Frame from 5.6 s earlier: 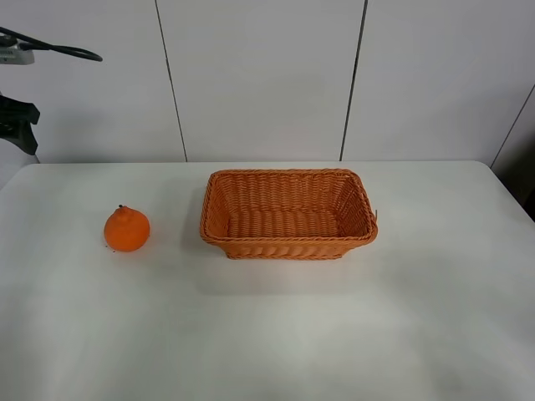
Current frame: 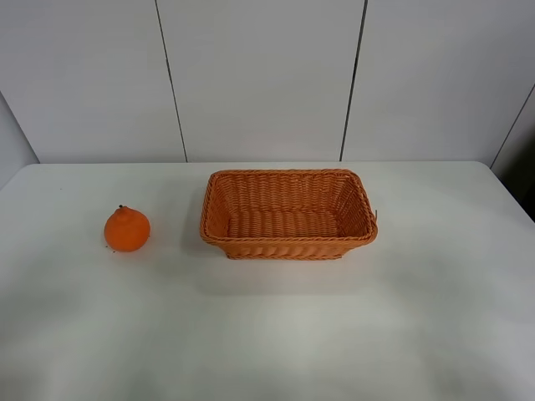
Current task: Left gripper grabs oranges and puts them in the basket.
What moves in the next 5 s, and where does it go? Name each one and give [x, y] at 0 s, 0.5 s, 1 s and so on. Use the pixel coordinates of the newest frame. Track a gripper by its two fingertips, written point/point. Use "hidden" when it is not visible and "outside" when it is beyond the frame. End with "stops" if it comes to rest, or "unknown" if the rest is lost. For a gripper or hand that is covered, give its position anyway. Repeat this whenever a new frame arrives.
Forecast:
orange: [127, 230] [127, 230] [127, 230] [127, 230] [127, 230] [127, 230] [127, 230] [125, 231] [126, 234] [118, 221] [106, 203]
black left gripper: outside outside outside outside [55, 239]/[77, 225] [87, 232]/[107, 220] [119, 225]/[137, 216] [123, 237]/[148, 225] [130, 240]/[145, 223] [122, 222]/[134, 205] [109, 198]/[121, 182]

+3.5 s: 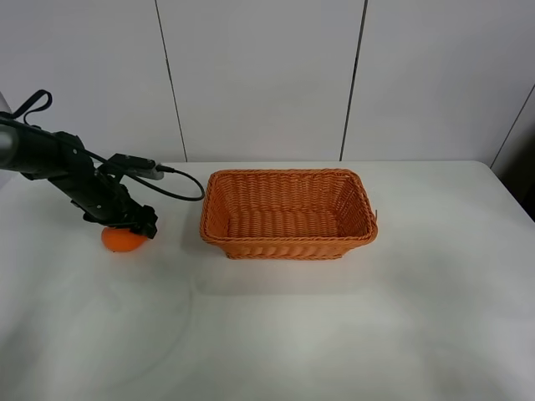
orange: [125, 231] [126, 234] [117, 220] [108, 202] [147, 171] [203, 168] [243, 183] [267, 198] [278, 210] [279, 214] [281, 218]
black left gripper: [123, 237]/[148, 226] [131, 240]/[144, 223] [121, 221]/[134, 204] [110, 197]/[123, 181] [149, 167]/[160, 152] [205, 163]/[218, 150] [245, 179]/[259, 167] [270, 194]/[284, 184] [281, 207]/[295, 197] [287, 213]/[295, 200] [293, 215]/[292, 200]

